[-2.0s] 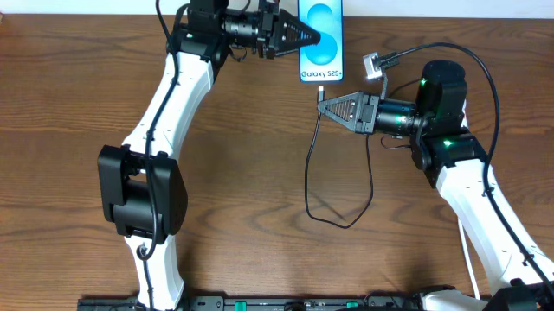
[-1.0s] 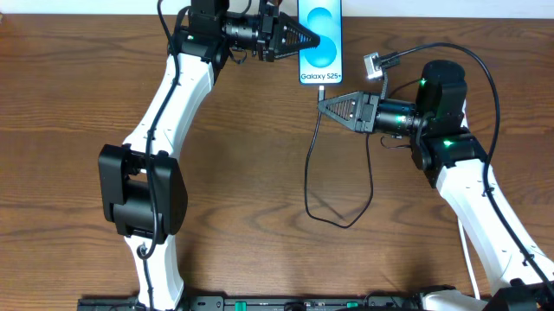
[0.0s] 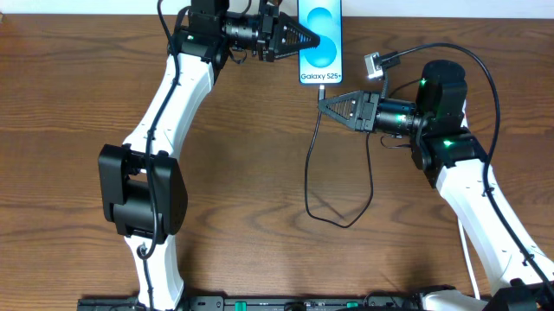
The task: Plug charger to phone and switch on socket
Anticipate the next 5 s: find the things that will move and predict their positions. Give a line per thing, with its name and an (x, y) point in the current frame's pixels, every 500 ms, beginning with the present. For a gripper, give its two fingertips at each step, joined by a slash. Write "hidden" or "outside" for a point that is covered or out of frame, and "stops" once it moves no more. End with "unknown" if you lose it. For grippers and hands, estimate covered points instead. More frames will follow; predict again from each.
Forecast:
Galaxy smartphone: (320, 40) (320, 40) (320, 40) (320, 40) (321, 40) (322, 41) (323, 42) (324, 43) (320, 50) (305, 86) (308, 125)
black charging cable: (364, 152) (364, 152) (364, 152) (364, 151) (364, 151) (364, 151) (364, 151) (365, 151) (365, 153) (365, 160) (370, 169)
robot's left gripper: (319, 43)/(319, 43) (319, 44)/(319, 43) (320, 44)/(320, 43) (320, 44)/(320, 43) (320, 45)/(321, 44) (320, 45)/(320, 44) (323, 45)/(323, 45) (322, 46)/(323, 45) (321, 46)/(321, 46) (304, 94)/(305, 93) (307, 128)/(308, 128)
robot's right gripper: (320, 105)/(320, 105) (320, 105)/(320, 105) (320, 104)/(320, 104) (320, 104)/(320, 104) (320, 104)/(320, 104) (320, 104)/(320, 104) (325, 103)/(325, 103) (325, 100)/(325, 100) (324, 94)/(332, 101) (322, 107)/(337, 116) (337, 132)/(365, 148)

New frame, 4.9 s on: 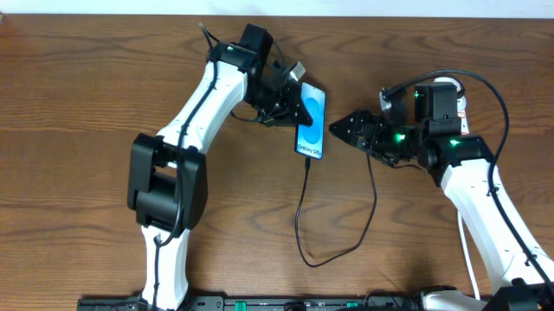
Galaxy smartphone: (310, 120) (304, 136) (305, 139) stops
robot's left gripper: (311, 124)/(311, 123) (304, 139)/(305, 139) (307, 142)/(308, 142) (305, 141)/(306, 141) (304, 141)/(305, 141) (301, 142)/(304, 142) (295, 143)/(303, 142) (289, 142)/(301, 141) (263, 138)/(287, 139) (220, 78)/(263, 82) (218, 78)/(261, 83)
robot's right gripper: (332, 129)/(358, 144) (347, 133)/(377, 150) (347, 134)/(378, 151) (347, 134)/(378, 151) (347, 136)/(378, 152) (347, 136)/(378, 153) (347, 137)/(378, 153) (347, 138)/(378, 154) (355, 149)/(389, 166) (396, 130)/(438, 147) (473, 100)/(514, 125)

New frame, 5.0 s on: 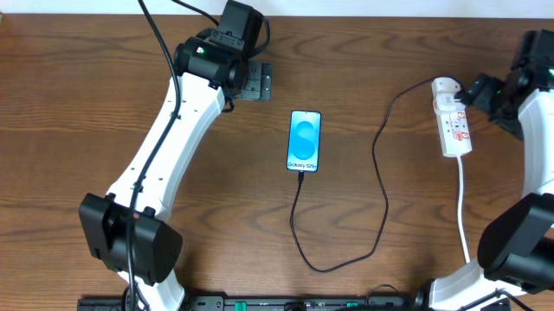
robot's right gripper: (473, 100)/(514, 125) (482, 102)/(518, 127) (475, 113)/(507, 139) (467, 112)/(497, 139) (467, 112)/(497, 139) (466, 113)/(496, 140) (467, 114)/(495, 141) (463, 114)/(490, 141) (461, 115)/(488, 143) (476, 110)/(504, 143) (453, 119)/(487, 150)

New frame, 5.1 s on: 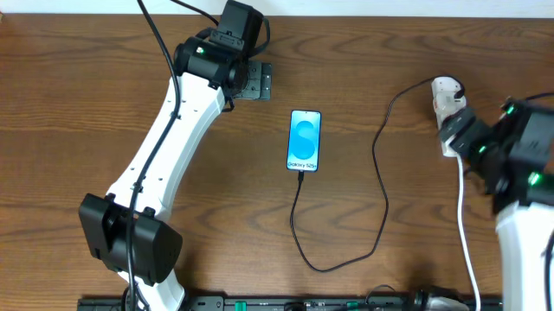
robot's right gripper: (445, 122)/(480, 151) (414, 156)/(451, 179) (413, 163)/(450, 187) (407, 162)/(450, 176) (394, 166)/(441, 164) (388, 176)/(436, 167) (393, 177)/(442, 169) (394, 179)/(441, 174) (400, 177)/(447, 176) stops

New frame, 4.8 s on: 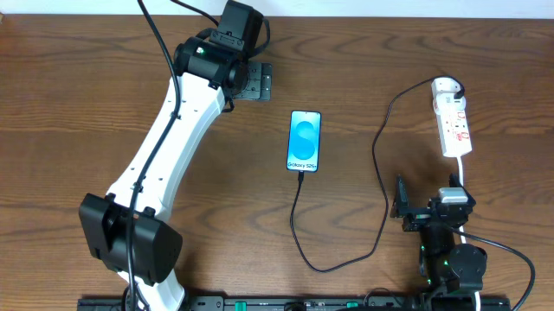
robot's left gripper: (218, 78)/(261, 83) (218, 78)/(261, 83) (218, 78)/(261, 83) (218, 78)/(261, 83) (215, 87)/(258, 92) (200, 121)/(244, 125) (163, 146)/(206, 144) (163, 154)/(206, 155) (162, 163)/(205, 165) (162, 172)/(205, 176) (160, 172)/(204, 178)

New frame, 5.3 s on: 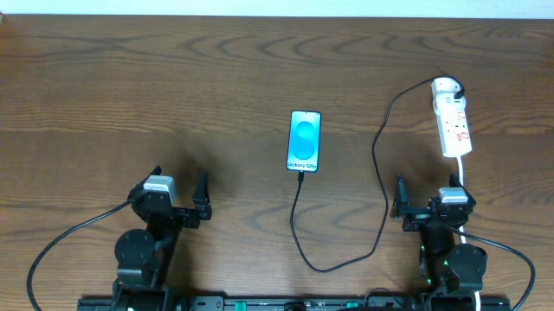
robot's left gripper: (160, 168)/(204, 174) (158, 168)/(203, 175) (157, 168)/(202, 175) (153, 175)/(198, 179) stops

